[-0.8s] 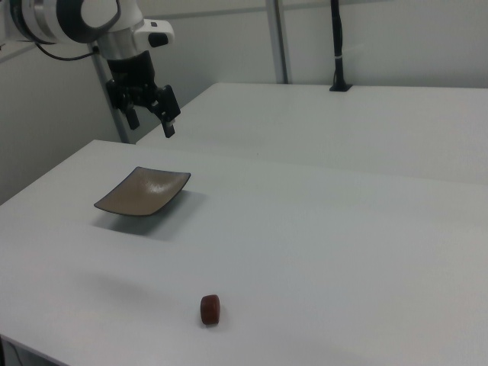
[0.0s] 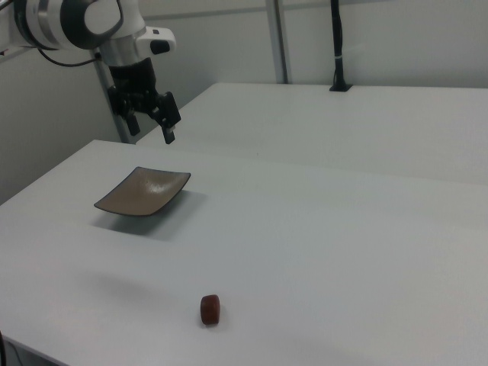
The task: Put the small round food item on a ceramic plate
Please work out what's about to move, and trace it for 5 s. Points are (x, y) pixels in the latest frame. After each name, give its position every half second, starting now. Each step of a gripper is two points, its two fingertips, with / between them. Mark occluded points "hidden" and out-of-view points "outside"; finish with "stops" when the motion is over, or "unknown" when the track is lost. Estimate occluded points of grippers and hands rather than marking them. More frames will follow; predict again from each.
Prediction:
small round brown food item: (210, 310) (210, 310) (210, 310) (210, 310) (210, 310) (210, 310) (210, 310) (212, 301) (215, 283) (189, 231) (161, 176)
gripper: (171, 142)/(139, 135) (176, 159)/(136, 159) (184, 190)/(144, 190) (203, 221)/(164, 224) (216, 257)/(176, 262) (222, 285)/(183, 290) (229, 301)/(190, 306) (219, 308)/(206, 310) (223, 287)/(213, 288) (205, 218)/(195, 218) (171, 172)/(162, 171)

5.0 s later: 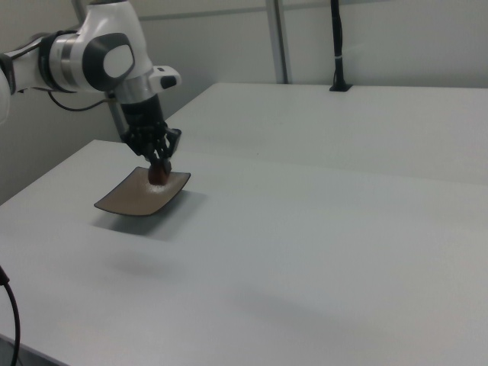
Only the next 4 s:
small round brown food item: (159, 172) (151, 178) (143, 183) (138, 189) (144, 192) (147, 194) stops
gripper: (168, 171)/(159, 170) (152, 168)/(145, 167) (141, 176)/(134, 174) (146, 187)/(139, 185) (152, 189)/(140, 185) (162, 182)/(137, 173) (170, 152)/(144, 143) (165, 139)/(140, 128) (166, 152)/(136, 144)

